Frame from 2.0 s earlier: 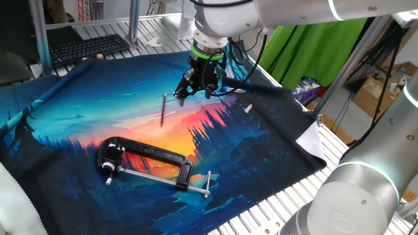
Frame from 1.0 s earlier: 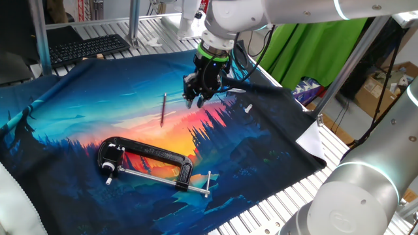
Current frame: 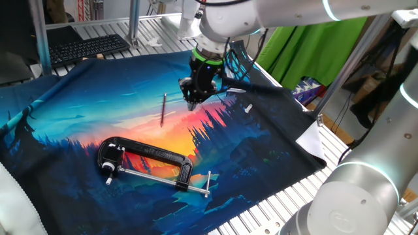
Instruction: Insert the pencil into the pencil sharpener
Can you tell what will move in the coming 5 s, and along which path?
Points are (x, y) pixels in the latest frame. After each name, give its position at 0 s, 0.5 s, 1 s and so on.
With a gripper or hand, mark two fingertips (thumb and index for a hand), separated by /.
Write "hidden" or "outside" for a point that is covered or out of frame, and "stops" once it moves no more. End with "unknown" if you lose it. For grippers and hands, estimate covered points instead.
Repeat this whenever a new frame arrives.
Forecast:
gripper: (190, 109)/(190, 109) (184, 109)/(184, 109) (180, 108)/(180, 108) (176, 106)/(176, 106) (172, 104)/(172, 104) stops

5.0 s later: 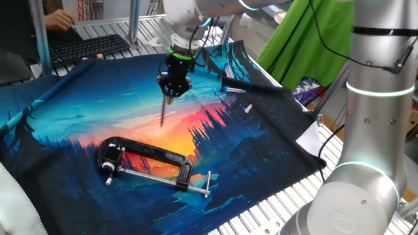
gripper: (169, 104)/(169, 104) (168, 104)/(168, 104) (163, 106)/(168, 107) (161, 110)/(167, 111) (162, 112)/(167, 113) (162, 112)/(167, 113) (162, 110)/(167, 111) stops

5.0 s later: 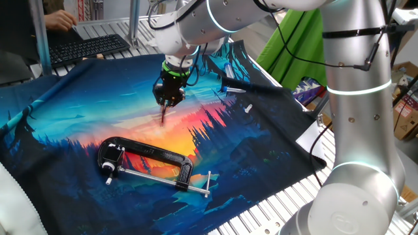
red pencil: (164, 110) (160, 110) (155, 110) (150, 114) (144, 120) (139, 126) (135, 130) (133, 133) stops
gripper: (163, 111)/(164, 111) (161, 110)/(162, 110) (155, 111)/(156, 111) (150, 115)/(151, 115) (144, 121)/(145, 121) (139, 126)/(141, 126) (136, 130)/(137, 130) stops

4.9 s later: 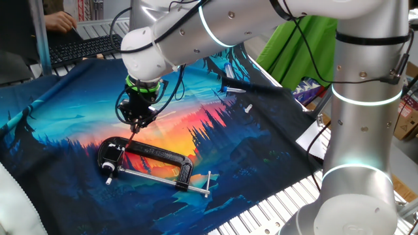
red pencil: (134, 133) (135, 133) (133, 133) (132, 133) (130, 133) (129, 133) (128, 133) (127, 134) stops
gripper: (135, 130)/(137, 131) (135, 130)/(137, 131) (135, 130)/(137, 131) (135, 130)/(136, 131) (133, 131)/(134, 131) (131, 131)/(132, 132) (130, 132)/(131, 133) (129, 133)/(130, 134) (127, 135)/(129, 135) (126, 136)/(127, 137) (125, 138)/(126, 138)

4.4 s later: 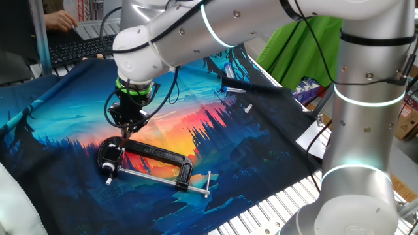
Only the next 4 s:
human hand: (74, 22)/(78, 26) (74, 22)/(78, 26) (74, 22)/(78, 26) (74, 22)/(78, 26) (74, 22)/(77, 26) (74, 22)/(77, 26) (80, 23)/(83, 27) (92, 28)/(99, 30) (100, 31)/(108, 32)
gripper: (126, 136)/(128, 136) (125, 137)/(127, 138) (125, 139)/(126, 140) (124, 140)/(126, 141) (122, 140)/(127, 142) (120, 136)/(132, 140) (130, 133)/(136, 133) (144, 128)/(144, 128) (153, 125)/(153, 125)

